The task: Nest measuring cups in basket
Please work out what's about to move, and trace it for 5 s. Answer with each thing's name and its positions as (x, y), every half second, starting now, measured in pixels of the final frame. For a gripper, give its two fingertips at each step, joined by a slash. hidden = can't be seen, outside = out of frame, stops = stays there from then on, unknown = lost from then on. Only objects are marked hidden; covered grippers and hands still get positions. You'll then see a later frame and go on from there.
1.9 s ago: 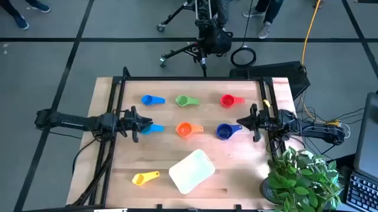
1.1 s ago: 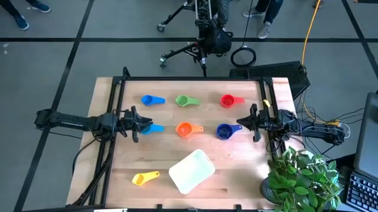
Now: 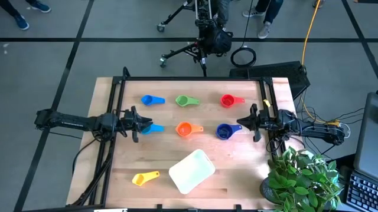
orange measuring cup: (188, 129) (188, 129) (188, 129) (188, 129) (188, 129) (188, 129) (188, 129) (189, 128) (190, 125) (191, 121) (193, 117)
robot's left gripper: (153, 121)/(154, 123) (153, 121)/(154, 123) (153, 121)/(154, 124) (154, 120)/(154, 122) (157, 112)/(159, 116) (172, 112)/(175, 119) (179, 119)/(182, 126) (179, 121)/(181, 126) (180, 123)/(180, 123) (182, 115)/(182, 115) (186, 108)/(186, 109)
robot's right gripper: (236, 123)/(236, 122) (237, 122)/(237, 121) (237, 121)/(237, 121) (237, 116)/(237, 115) (236, 116)/(237, 113) (236, 117)/(237, 113) (236, 117)/(237, 113) (236, 117)/(237, 113) (236, 117)/(237, 113) (233, 115)/(234, 111) (216, 116)/(218, 108)

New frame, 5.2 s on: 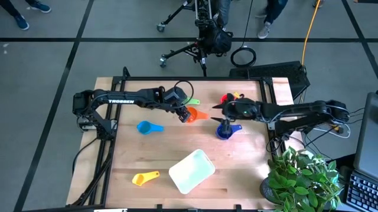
orange measuring cup: (194, 115) (195, 115) (195, 115) (195, 114) (197, 114) (212, 118) (222, 122) (225, 125) (230, 126) (240, 133) (238, 136)
navy blue measuring cup: (227, 131) (227, 131) (227, 131) (227, 131) (227, 131) (227, 131) (230, 133) (235, 135) (240, 139) (240, 139) (237, 139)
robot's right gripper: (211, 117)/(212, 108) (203, 121)/(204, 111) (200, 119)/(201, 111) (201, 117)/(202, 112) (203, 118)/(203, 113) (222, 119)/(222, 114) (232, 126)/(232, 122) (234, 129)/(234, 124) (238, 126)/(238, 121) (251, 133)/(251, 129) (248, 138)/(248, 134)

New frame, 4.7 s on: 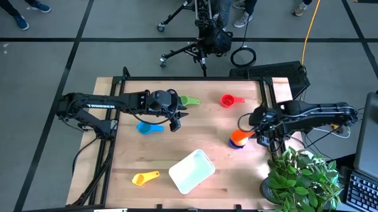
orange measuring cup: (242, 136) (235, 137) (216, 130) (213, 128) (209, 126) (207, 125) stops
navy blue measuring cup: (240, 140) (234, 138) (215, 131) (212, 129) (209, 127) (206, 125) stops
red measuring cup: (231, 101) (231, 101) (231, 101) (231, 101) (231, 101) (231, 101) (231, 101) (230, 101) (229, 100) (226, 101) (221, 104)
robot's left gripper: (187, 109)/(188, 114) (187, 109)/(188, 114) (187, 109)/(188, 114) (187, 109)/(188, 114) (187, 109)/(188, 114) (187, 111)/(188, 116) (187, 114)/(188, 119) (187, 116)/(187, 121) stops
robot's right gripper: (251, 137)/(251, 133) (243, 137)/(243, 133) (223, 131)/(223, 127) (213, 128)/(214, 122) (220, 119)/(221, 109) (233, 105)/(235, 97) (237, 103)/(238, 95) (236, 103)/(238, 95) (236, 103)/(237, 97) (234, 104)/(235, 100) (230, 103)/(231, 99)

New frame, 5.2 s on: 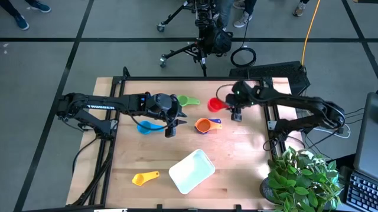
red measuring cup: (219, 105) (214, 112) (210, 118) (209, 121) stops
light blue measuring cup: (149, 128) (149, 128) (149, 128) (149, 128) (149, 128) (149, 128) (149, 128) (158, 120) (167, 112) (175, 112) (184, 114)
robot's left gripper: (187, 116)/(187, 122) (175, 112)/(176, 117) (161, 111)/(163, 115) (160, 112)/(162, 116) (155, 116)/(157, 119) (142, 120)/(145, 123) (140, 121)/(143, 124) (143, 123)/(143, 124) (159, 111)/(159, 111) (175, 110)/(175, 110) (180, 112)/(180, 112)
robot's right gripper: (225, 109)/(226, 104) (220, 118)/(219, 113) (218, 119)/(217, 115) (216, 122)/(216, 117) (217, 123)/(216, 116) (217, 119)/(217, 112) (217, 119)/(217, 112) (217, 118)/(216, 111) (208, 116)/(208, 108) (199, 114)/(198, 104) (196, 117)/(195, 107)

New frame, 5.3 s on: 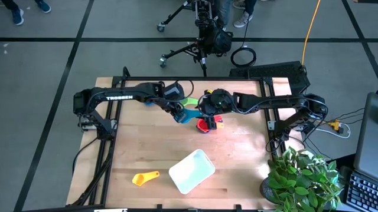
light blue measuring cup: (188, 115) (191, 116) (194, 116) (199, 117) (205, 121) stops
robot's left gripper: (180, 112)/(180, 112) (180, 112)/(180, 112) (179, 109)/(181, 113) (180, 99)/(182, 104) (184, 101)/(185, 106) (180, 99)/(182, 103) (175, 92)/(178, 95) (178, 93)/(181, 97) (177, 95)/(179, 98) (179, 99)/(179, 99) (178, 95)/(178, 95)
robot's right gripper: (196, 117)/(195, 108) (196, 116)/(196, 112) (198, 115)/(198, 110) (213, 117)/(212, 112) (216, 115)/(216, 114) (215, 115)/(215, 111) (215, 111)/(216, 106) (216, 110)/(216, 105) (216, 109)/(216, 105) (216, 109)/(216, 104) (213, 103)/(214, 97)

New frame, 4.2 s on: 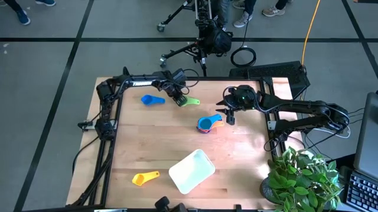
green measuring cup: (187, 101) (188, 101) (188, 102) (189, 102) (190, 102) (190, 102) (190, 102) (191, 102) (196, 102) (201, 110) (206, 118)
robot's left gripper: (178, 97)/(179, 98) (178, 98)/(178, 98) (178, 95)/(178, 95) (179, 97)/(179, 97) (181, 98)/(181, 98) (182, 99)/(182, 99) (182, 99)/(182, 99) (182, 99)/(183, 100) (178, 91)/(179, 93) (171, 92)/(172, 93) (171, 96)/(172, 98)
robot's right gripper: (216, 109)/(216, 104) (216, 109)/(216, 104) (208, 102)/(209, 94) (197, 104)/(199, 92) (194, 106)/(196, 95) (195, 105)/(196, 98) (196, 104)/(196, 99) (198, 104)/(198, 99) (202, 106)/(202, 101) (217, 121)/(216, 116) (216, 124)/(215, 119)

